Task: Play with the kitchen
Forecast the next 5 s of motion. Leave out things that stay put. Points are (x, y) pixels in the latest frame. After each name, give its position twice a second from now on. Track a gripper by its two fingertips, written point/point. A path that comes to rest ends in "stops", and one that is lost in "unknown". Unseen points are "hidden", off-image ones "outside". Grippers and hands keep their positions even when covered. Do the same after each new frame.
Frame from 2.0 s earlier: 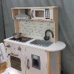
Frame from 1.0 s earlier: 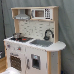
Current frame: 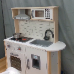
white robot gripper: outside outside (0, 42)/(1, 46) (0, 42)/(2, 46) (0, 42)/(4, 46) (0, 44)/(5, 46) (3, 46)/(9, 47) (5, 46)/(10, 47) (6, 45)/(10, 47) (6, 45)/(10, 46) (7, 45)/(10, 46)

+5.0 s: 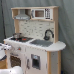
white robot gripper: (7, 45)/(10, 46) (7, 45)/(10, 46) (8, 45)/(10, 46) (8, 44)/(10, 46) (8, 44)/(10, 47) (8, 44)/(10, 47) (8, 44)/(10, 47) (9, 44)/(10, 47) (9, 43)/(10, 48) (7, 43)/(9, 49) (4, 43)/(7, 50)

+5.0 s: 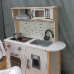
white robot gripper: (4, 43)/(7, 50) (3, 41)/(5, 48) (1, 40)/(4, 47) (0, 38)/(3, 45) (0, 36)/(2, 44) (0, 34)/(2, 42) (0, 32)/(3, 40) (2, 30)/(5, 38) (6, 28)/(9, 36) (11, 27)/(13, 34) (14, 27)/(16, 33)

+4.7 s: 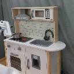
white robot gripper: (12, 27)/(14, 33) (14, 27)/(16, 33) (15, 27)/(18, 33) (16, 28)/(19, 33) (16, 28)/(20, 33) (17, 29)/(21, 33) (17, 29)/(21, 33) (17, 30)/(22, 33) (17, 30)/(22, 33) (17, 30)/(22, 33) (17, 31)/(23, 33)

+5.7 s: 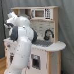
white robot gripper: (17, 31)/(23, 33) (17, 32)/(22, 33) (17, 32)/(22, 33) (17, 32)/(22, 33) (17, 32)/(22, 33) (17, 32)/(22, 33) (16, 32)/(22, 34) (16, 33)/(21, 34) (17, 34)/(21, 35) (17, 35)/(20, 36) (18, 35)/(19, 36)

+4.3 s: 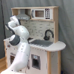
small silver pot: hidden hidden (15, 36) (14, 35) (13, 33) (12, 32) (12, 33) (12, 32) (12, 32) (11, 32) (10, 33)
white robot gripper: (17, 35)/(21, 35) (18, 35)/(19, 36) (17, 35)/(18, 35) (16, 33)/(17, 33) (15, 32)/(16, 32) (14, 31)/(15, 31) (14, 31)/(15, 31) (14, 31)/(15, 31) (13, 31)/(14, 31) (13, 31)/(14, 31) (11, 31)/(12, 31)

